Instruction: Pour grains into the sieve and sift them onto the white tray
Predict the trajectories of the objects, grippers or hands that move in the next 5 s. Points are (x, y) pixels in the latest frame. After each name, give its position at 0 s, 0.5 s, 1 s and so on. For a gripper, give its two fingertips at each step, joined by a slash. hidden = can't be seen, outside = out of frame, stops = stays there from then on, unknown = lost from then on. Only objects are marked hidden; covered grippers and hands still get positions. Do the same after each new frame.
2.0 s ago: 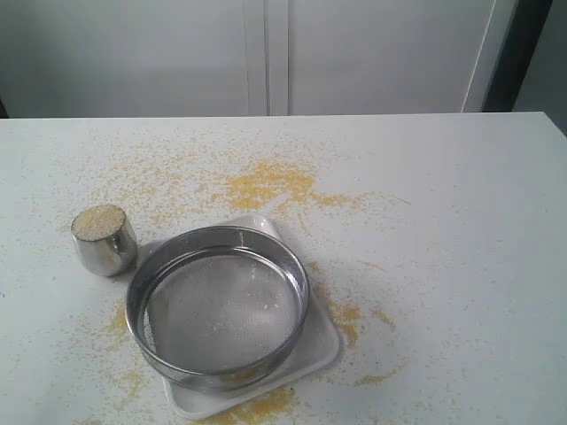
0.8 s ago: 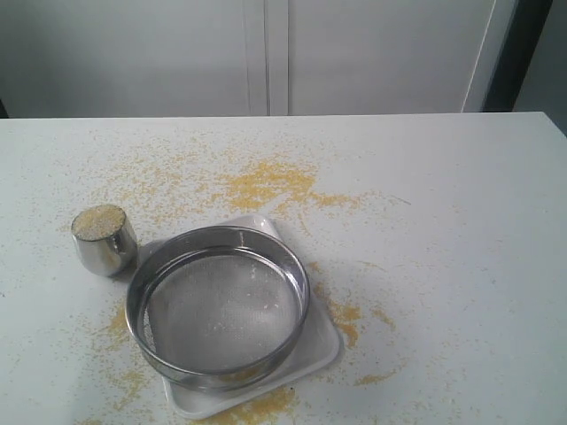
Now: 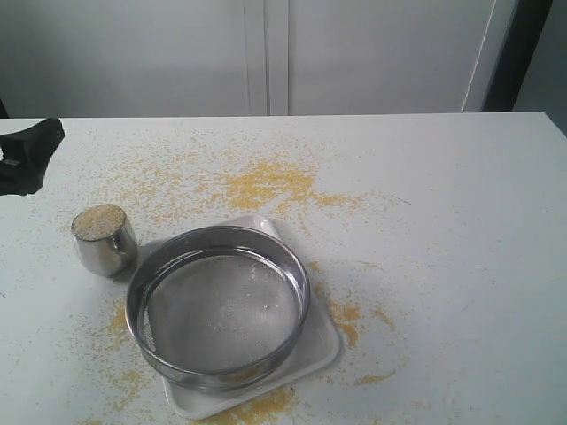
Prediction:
small steel cup: (105, 241) (105, 241) (105, 241) (105, 241) (105, 241) (103, 240) (97, 238) (88, 232) (73, 215) (89, 211) (105, 206)
robot's left gripper: outside/(58, 114) (43, 156)/(109, 166) (85, 182)/(146, 197) (88, 206)/(147, 216) (92, 229)/(150, 237) (85, 234)/(144, 239) (87, 235)/(136, 240) (82, 235)/(131, 238) (60, 212)/(114, 220) (64, 185)/(124, 200) (95, 199)/(156, 222)

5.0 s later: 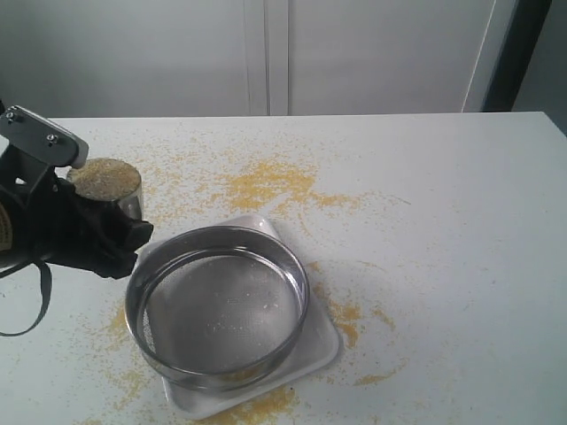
small steel cup: (105, 206) (110, 225) (131, 231) (153, 238) (170, 243) (170, 242) (173, 250) (170, 248) (170, 248) (169, 248) (167, 252)
robot's left gripper: (95, 199)/(156, 222) (98, 215)/(158, 244) (123, 222)/(179, 256) (146, 231)/(197, 269) (157, 233)/(204, 279) (153, 228)/(199, 276) (156, 233)/(195, 285) (158, 228)/(193, 284) (160, 225)/(191, 284) (163, 225)/(192, 285) (160, 223)/(185, 285)

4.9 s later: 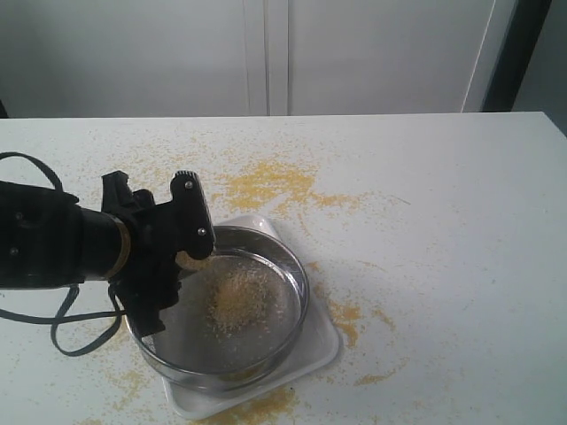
small steel cup: (167, 251) (167, 258) (166, 256) (166, 254) (166, 252) (167, 249) (167, 248) (170, 249) (169, 241) stops
robot's left gripper: (159, 224)/(186, 286) (163, 225)/(184, 291) (162, 223)/(181, 290) (163, 223)/(177, 291) (166, 219)/(176, 288) (172, 212)/(177, 282) (171, 212)/(175, 282) (179, 211)/(179, 282) (166, 195)/(165, 267) (172, 197)/(168, 269) (172, 197)/(166, 269)

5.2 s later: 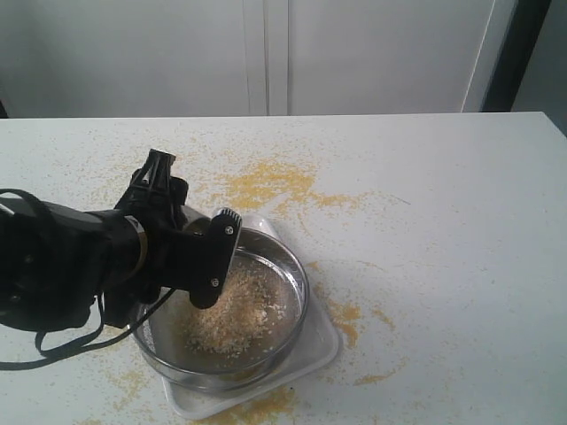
small steel cup: (173, 239) (168, 235) (162, 227) (165, 222) (168, 216) (169, 213) (169, 209) (169, 204) (168, 204) (167, 203) (165, 199)
robot's left gripper: (177, 196)/(168, 268) (173, 193)/(163, 265) (162, 181)/(149, 252) (167, 173)/(151, 243) (173, 164)/(154, 233) (174, 162)/(154, 230) (175, 158)/(153, 225) (176, 151)/(153, 217) (178, 152)/(151, 217) (182, 153)/(148, 215) (202, 164)/(156, 218)

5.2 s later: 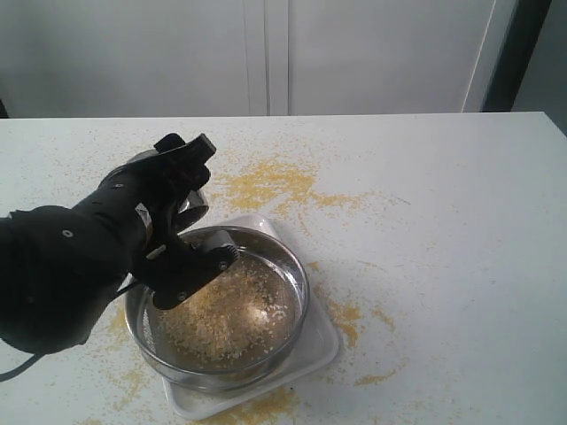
small steel cup: (165, 197) (174, 192) (183, 188) (168, 170) (117, 148) (97, 138) (98, 132) (99, 127) (116, 168) (129, 196) (128, 197)
robot's left gripper: (193, 155)/(146, 208) (196, 142)/(148, 198) (209, 145)/(158, 199) (188, 126)/(184, 203) (81, 124)/(147, 167) (88, 146)/(154, 174) (225, 165)/(265, 218) (87, 126)/(146, 127) (118, 185)/(170, 187) (118, 200)/(170, 201) (111, 194)/(163, 193)

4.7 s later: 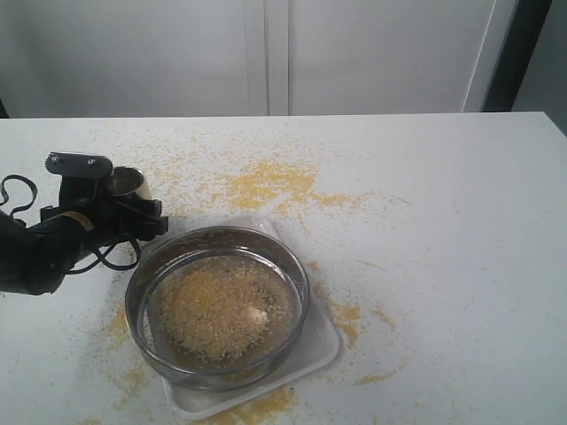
robot's left gripper: (110, 201)/(163, 198) (113, 198)/(165, 196) (115, 205)/(166, 201) (107, 199)/(168, 195) (92, 175)/(159, 171) (81, 180)/(84, 181) (0, 218)/(5, 218) outside outside stops

